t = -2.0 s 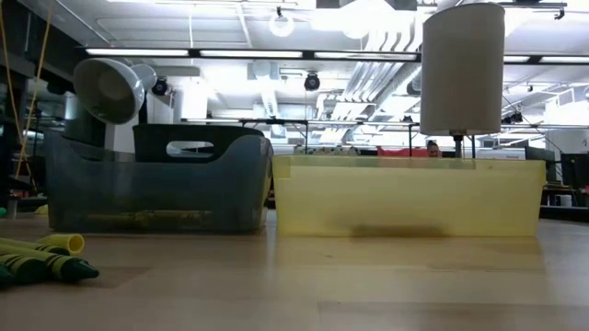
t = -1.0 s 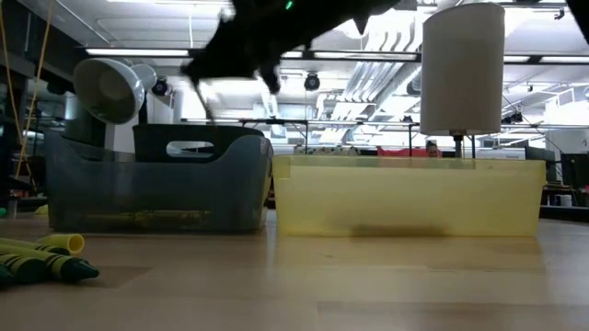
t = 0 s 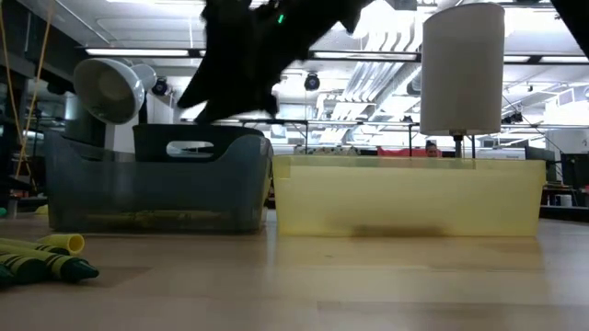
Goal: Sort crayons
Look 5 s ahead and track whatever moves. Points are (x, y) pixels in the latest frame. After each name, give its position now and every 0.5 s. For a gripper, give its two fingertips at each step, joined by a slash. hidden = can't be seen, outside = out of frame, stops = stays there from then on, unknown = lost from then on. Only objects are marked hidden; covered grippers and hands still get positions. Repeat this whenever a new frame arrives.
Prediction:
robot's left gripper: outside outside outside outside (151, 4)/(151, 4) (147, 1)/(147, 1) (149, 5)/(149, 5) (149, 5)/(149, 5) (157, 41)/(157, 41) (137, 109)/(137, 109) (164, 61)/(164, 61)
robot's right gripper: (182, 115)/(196, 128) (361, 87)/(360, 91) (404, 38)/(404, 38) (393, 17)/(393, 18) (392, 19)/(392, 19) (391, 21)/(391, 21) (387, 20)/(387, 20) (386, 14)/(386, 14) (385, 17)/(385, 17) (386, 24)/(386, 24) (386, 24)/(386, 24)

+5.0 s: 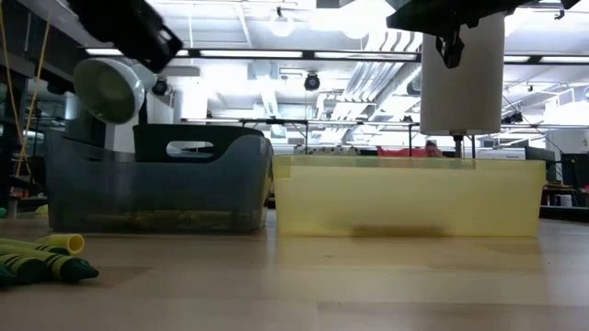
yellow marker cap: (61, 245) (61, 245) (61, 245) (61, 245) (61, 245) (78, 243) (101, 241) stops
green crayon: (179, 217) (179, 217) (179, 217) (179, 217) (173, 217) (167, 217) stops
green crayon: (26, 249) (26, 249) (26, 249) (26, 249) (26, 249) (44, 226) (89, 163) (166, 69) (146, 197) (143, 216) (143, 218)
robot's left gripper: (164, 61)/(164, 61) (126, 129)/(126, 129) outside (14, 151)/outside outside outside (25, 161)/(25, 161) (151, 86)/(151, 86) (145, 188)/(145, 188) (161, 183)/(159, 183) (172, 120)/(156, 115)
robot's right gripper: (386, 24)/(386, 24) (386, 24)/(386, 24) (386, 23)/(386, 23) (386, 24)/(386, 24) (388, 27)/(388, 27) (388, 27)/(388, 27) (388, 27)/(388, 27) (388, 29)/(388, 29) (389, 33)/(389, 33) stops

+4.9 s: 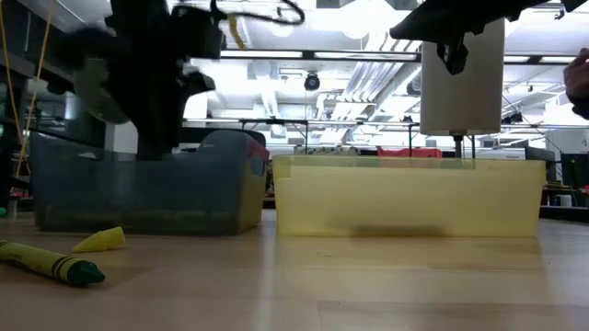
green crayon: (49, 263) (49, 263) (49, 263) (49, 263) (49, 263) (50, 262) (57, 260) hidden hidden (157, 163) (153, 201)
robot's left gripper: (173, 143)/(157, 143) (73, 13)/outside (104, 63)/(19, 38) (115, 192)/(40, 195) (137, 198)/(76, 205) (108, 259)/(32, 278) (132, 221)/(132, 221) outside (211, 3)/(211, 3) (167, 164)/(167, 164) (187, 180)/(176, 182)
robot's right gripper: (390, 35)/(390, 35) (395, 35)/(395, 35) (409, 66)/(409, 66) (416, 78)/(416, 78) (417, 80)/(417, 80) (418, 83)/(418, 83) (420, 84)/(420, 84) (419, 84)/(419, 84) (415, 84)/(415, 84) (408, 80)/(408, 80) (408, 81)/(408, 81)

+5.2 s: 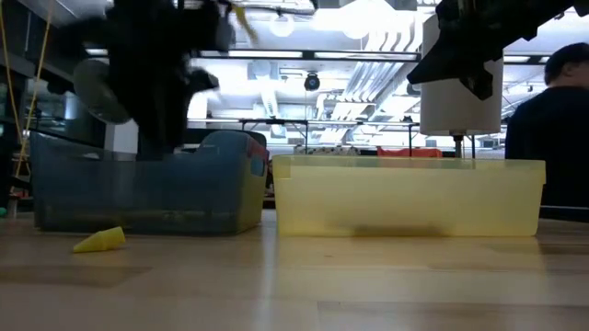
green crayon: hidden hidden hidden hidden hidden (63, 174) (111, 115) (160, 57) (163, 133) (147, 212) (147, 214)
robot's left gripper: (176, 143)/(159, 141) (8, 53)/outside (34, 186)/outside (53, 226)/outside outside (31, 175)/(31, 175) (156, 37)/(156, 37) (152, 47)/(152, 47) (144, 143)/(144, 143) (143, 199)/(142, 199) (145, 196)/(138, 197)
robot's right gripper: (409, 82)/(409, 82) (414, 85)/(414, 85) (416, 88)/(416, 88) (416, 88)/(416, 88) (417, 88)/(417, 88) (417, 89)/(417, 89) (415, 90)/(415, 90) (415, 90)/(415, 90) (419, 96)/(419, 96) (424, 102)/(424, 102) (424, 103)/(424, 103)

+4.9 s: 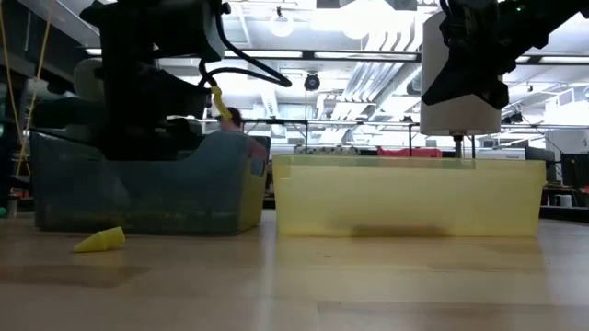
green crayon: hidden hidden hidden hidden hidden hidden (3, 274) (9, 269) hidden (203, 63) (168, 133)
robot's left gripper: (145, 195)/(140, 196) (172, 150)/(157, 150) (131, 36)/(101, 27) outside outside outside outside outside outside (162, 103)/(162, 103) (134, 172)/(134, 172)

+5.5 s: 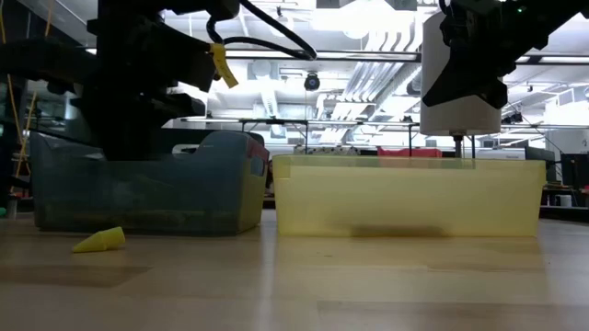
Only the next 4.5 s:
green crayon: (133, 202) (129, 215) stops
green crayon: hidden hidden hidden hidden hidden hidden hidden (7, 270) (11, 268) (20, 263)
robot's left gripper: (131, 175)/(125, 175) (140, 127)/(123, 121) (135, 13)/outside outside outside outside (74, 205)/(12, 210) (13, 221)/outside (4, 264)/outside (89, 96)/(88, 95)
robot's right gripper: (425, 104)/(425, 104) (425, 104)/(425, 104) (425, 104)/(425, 104) (435, 115)/(435, 115) stops

